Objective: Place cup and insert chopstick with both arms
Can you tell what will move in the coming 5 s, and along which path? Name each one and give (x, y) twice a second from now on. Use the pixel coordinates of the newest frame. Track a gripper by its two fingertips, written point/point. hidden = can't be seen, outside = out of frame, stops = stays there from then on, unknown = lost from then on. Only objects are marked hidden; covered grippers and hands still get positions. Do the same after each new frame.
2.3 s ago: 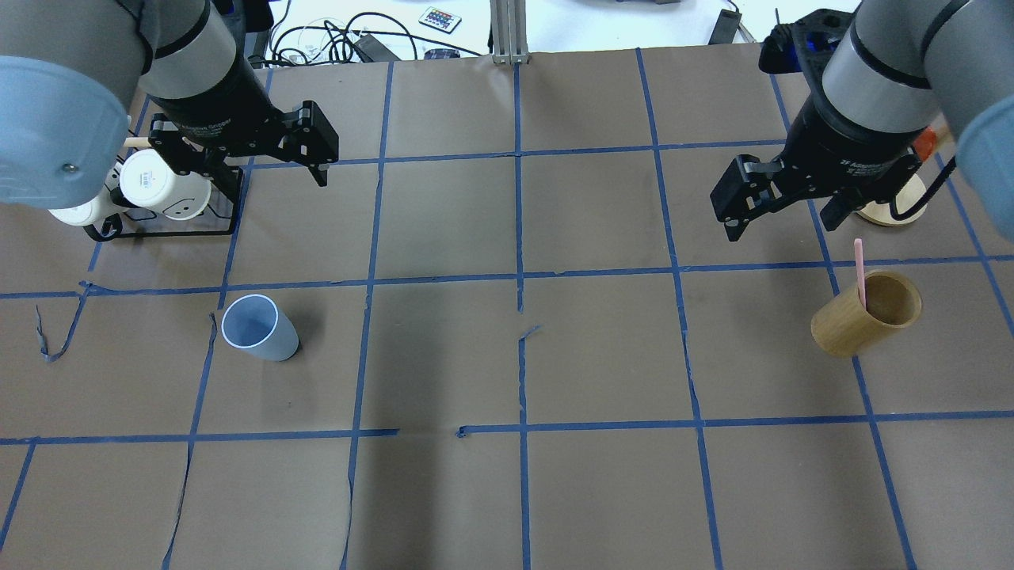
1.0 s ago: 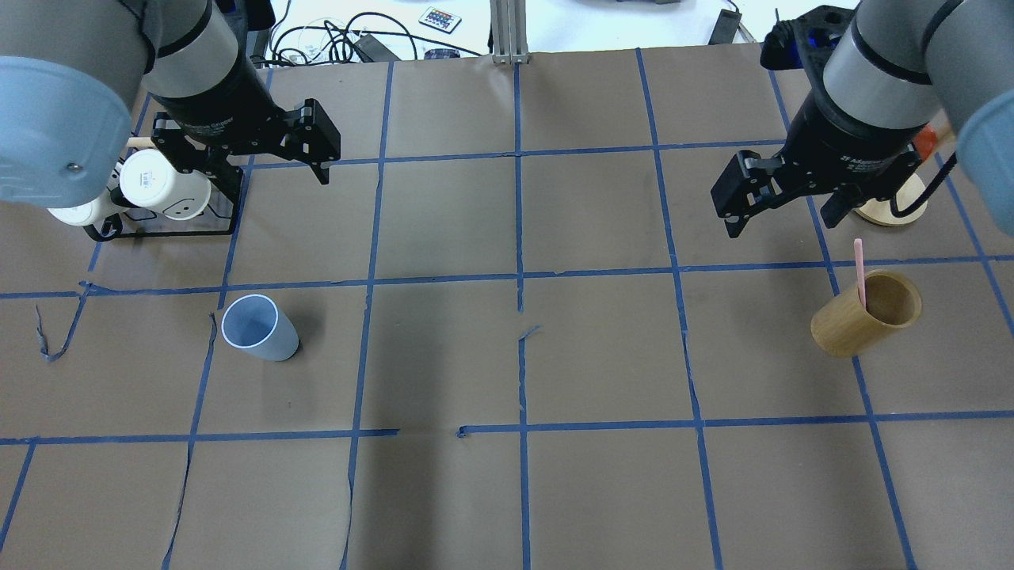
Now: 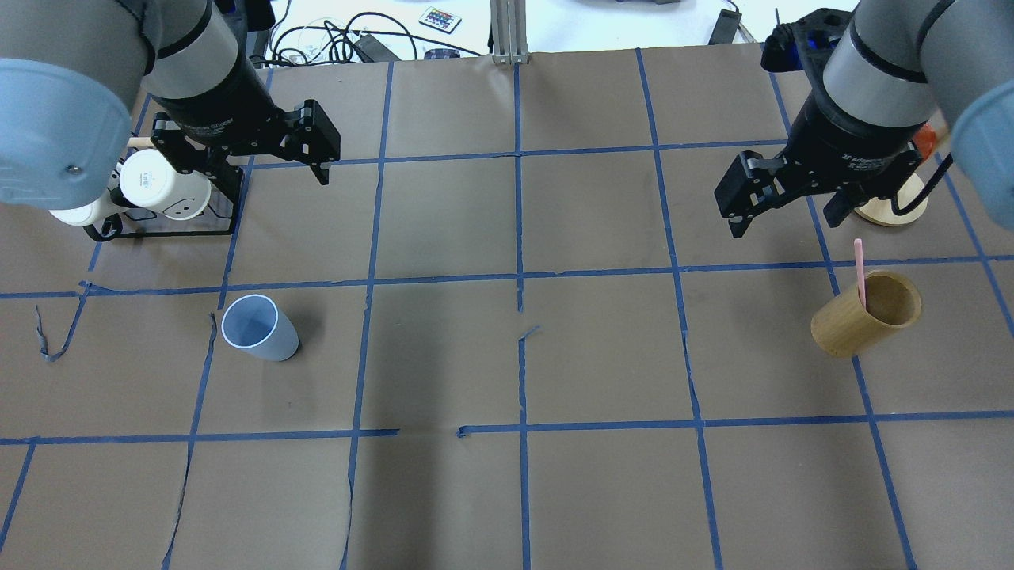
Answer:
light blue cup: (260, 328) (260, 328) (260, 328) (260, 328) (260, 328) (260, 328) (260, 328) (260, 328) (265, 326) (297, 312) (407, 268)
pink chopstick: (862, 288) (862, 288) (862, 288) (862, 288) (862, 288) (862, 288) (862, 288) (862, 291) (865, 291) (871, 289) (884, 288)
bamboo cylindrical holder: (865, 314) (865, 314) (865, 314) (865, 314) (865, 314) (865, 314) (865, 314) (865, 314) (864, 324) (865, 336) (875, 336)
robot's left gripper: (239, 186)/(321, 177) (239, 186)/(321, 178) (239, 187)/(322, 178) (237, 194)/(319, 186) (218, 218)/(297, 214) (159, 259)/(228, 257) (168, 300)/(232, 298) (197, 321)/(254, 320) (222, 329)/(250, 330) (257, 318)/(260, 318) (384, 276)/(387, 275)
robot's right gripper: (737, 229)/(824, 220) (734, 233)/(821, 225) (738, 232)/(823, 221) (802, 217)/(873, 191) (836, 248)/(890, 212) (838, 262)/(883, 231) (839, 263)/(869, 244) (845, 259)/(861, 248) (853, 249)/(859, 245) (868, 235)/(874, 231) (877, 236)/(883, 232)

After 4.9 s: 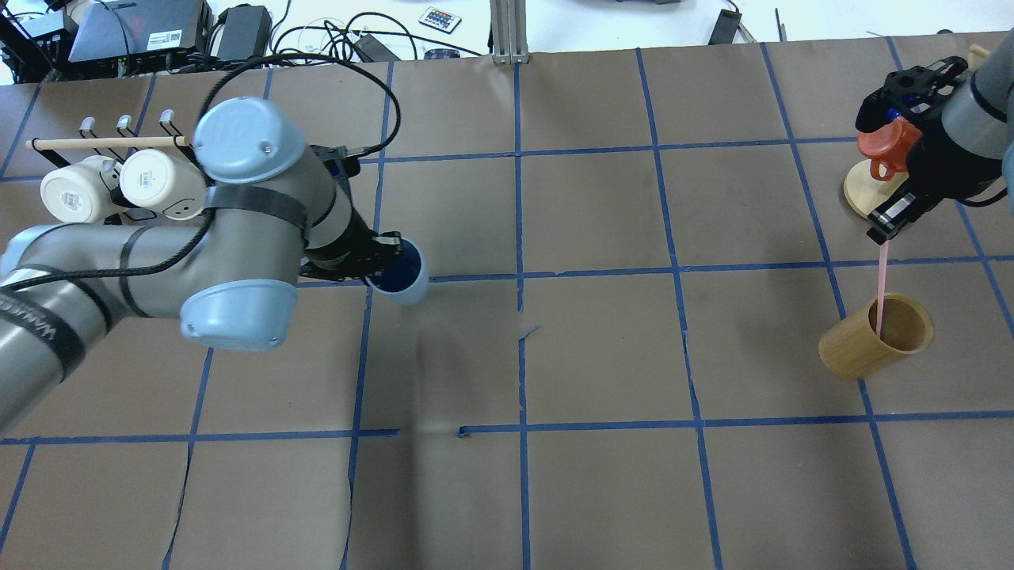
light blue cup: (396, 271) (500, 248) (511, 252) stops
pink chopstick: (881, 291) (908, 265) (902, 217) (837, 161) (739, 134) (628, 144) (540, 169) (515, 194) (514, 207) (523, 218) (533, 229)
robot's left gripper: (369, 278)/(372, 277) (479, 257)/(482, 255) (480, 261)/(482, 260) (488, 259)/(492, 257) (458, 216)/(492, 202) (328, 160)/(401, 149) (240, 165)/(320, 165) (228, 170)/(309, 169) stops
robot's right gripper: (877, 237)/(882, 233) (903, 208)/(909, 204) (920, 151)/(928, 147) (863, 92)/(870, 89) (768, 65)/(775, 62) (640, 85)/(647, 82) (534, 120)/(542, 117) (510, 144)/(517, 140) (507, 157)/(517, 153) (489, 144)/(553, 127) (577, 113)/(656, 100)

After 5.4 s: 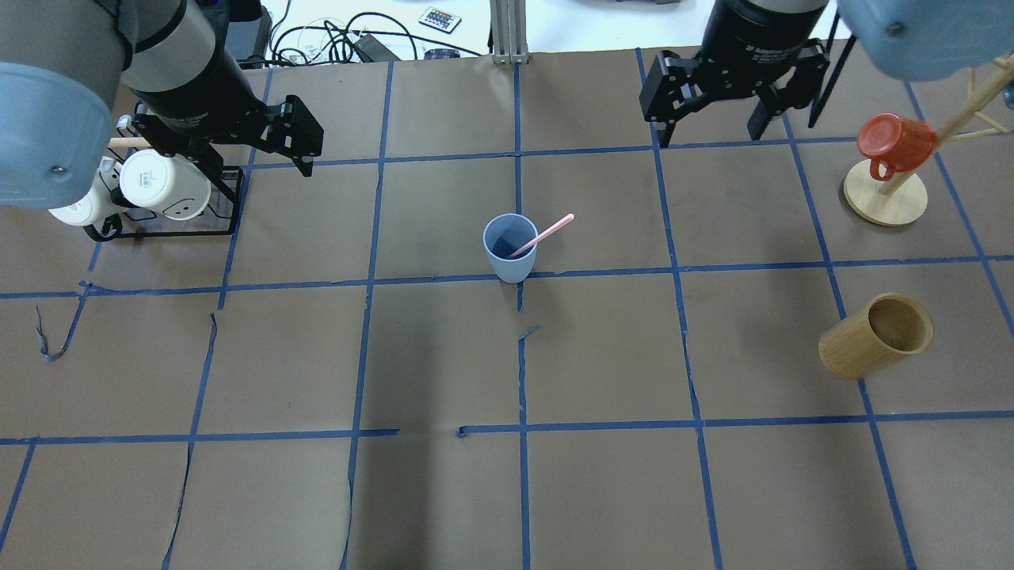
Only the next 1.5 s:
robot's right gripper: (668, 142)/(751, 137) (718, 194)/(804, 189) (729, 216)/(817, 210) (728, 220)/(816, 214)

